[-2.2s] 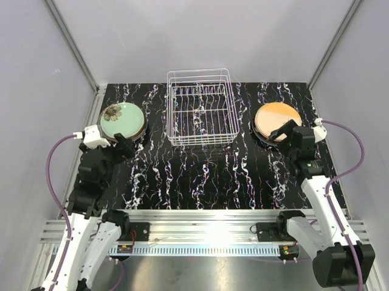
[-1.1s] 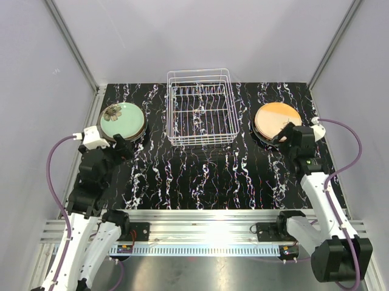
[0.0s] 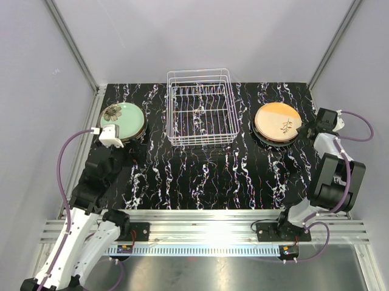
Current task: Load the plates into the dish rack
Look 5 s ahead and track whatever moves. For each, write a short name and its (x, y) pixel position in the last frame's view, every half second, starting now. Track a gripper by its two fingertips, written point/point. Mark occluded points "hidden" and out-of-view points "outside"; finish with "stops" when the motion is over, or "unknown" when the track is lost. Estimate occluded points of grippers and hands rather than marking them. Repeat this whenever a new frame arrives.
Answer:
robot's right gripper: (299, 132)/(303, 138) (297, 133)/(300, 137) (297, 133)/(298, 135) (297, 135)/(297, 135) (297, 136)/(298, 137) (297, 137)/(297, 137) (299, 136)/(299, 136) (294, 140)/(295, 142) (291, 139)/(293, 140) stops

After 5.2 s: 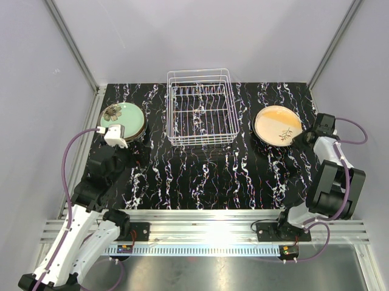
cream and yellow plate: (278, 128) (277, 132) (277, 132) (276, 132) (276, 132) (275, 132) (276, 130) (279, 130) (280, 129) (281, 123) (281, 116)
robot's right gripper: (292, 143)/(292, 143) (292, 147)/(292, 147) (292, 148)/(292, 148) (291, 145)/(293, 148) (288, 140)/(294, 151) (282, 143)/(286, 153) (284, 142)/(285, 146) (289, 142)/(290, 144) (291, 138)/(291, 140) (294, 130)/(295, 132) (296, 122)/(296, 124)

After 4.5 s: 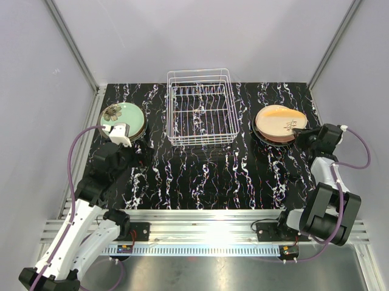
cream and yellow plate: (281, 122) (281, 115) (275, 98) (260, 82) (244, 83) (239, 82) (236, 82) (229, 89) (235, 83) (235, 82) (233, 86)
robot's right gripper: (294, 130)/(295, 132) (296, 121)/(296, 123) (292, 103)/(292, 104) (277, 82)/(278, 83) (257, 79)/(259, 80) (246, 76)/(247, 77) (249, 72)/(251, 72) (238, 77)/(240, 77) (244, 70)/(246, 69) (242, 67)/(243, 66) (238, 71)/(240, 71)

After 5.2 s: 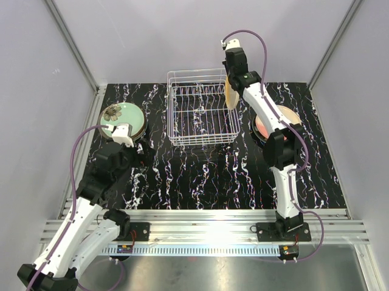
robot's right gripper: (237, 73)/(239, 72) (235, 75)/(236, 74) (236, 76)/(238, 76) (233, 72)/(242, 71) (243, 63)/(263, 66) (290, 117)/(302, 132) (296, 134)/(298, 139) (298, 132)/(300, 136) (298, 135)/(299, 138) (297, 135)/(297, 136) (296, 135)/(296, 135)

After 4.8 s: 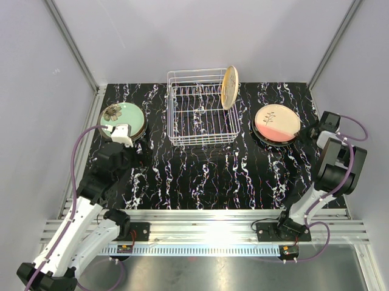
robot's right gripper: (296, 135)/(296, 135) (295, 137)/(295, 137) (295, 140)/(295, 140) (293, 145)/(293, 145) (292, 145)/(292, 145) (291, 142)/(293, 146) (286, 141)/(289, 150) (286, 141)/(287, 144) (290, 139)/(291, 142) (294, 136)/(295, 137) (297, 132)/(298, 133)

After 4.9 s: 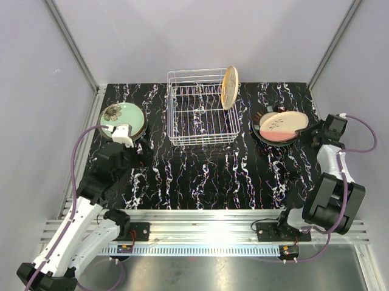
cream and pink plate: (284, 126) (285, 119) (274, 107) (257, 101) (245, 102) (238, 102) (231, 102) (228, 101) (229, 101) (228, 98) (226, 93)
robot's right gripper: (297, 132)/(298, 133) (300, 126)/(301, 128) (290, 112)/(291, 114) (275, 99)/(277, 100) (258, 100)/(259, 100) (246, 96)/(248, 96) (240, 96)/(242, 96) (237, 91)/(239, 91) (237, 91)/(238, 90) (235, 87)/(237, 87) (232, 81)/(234, 81)

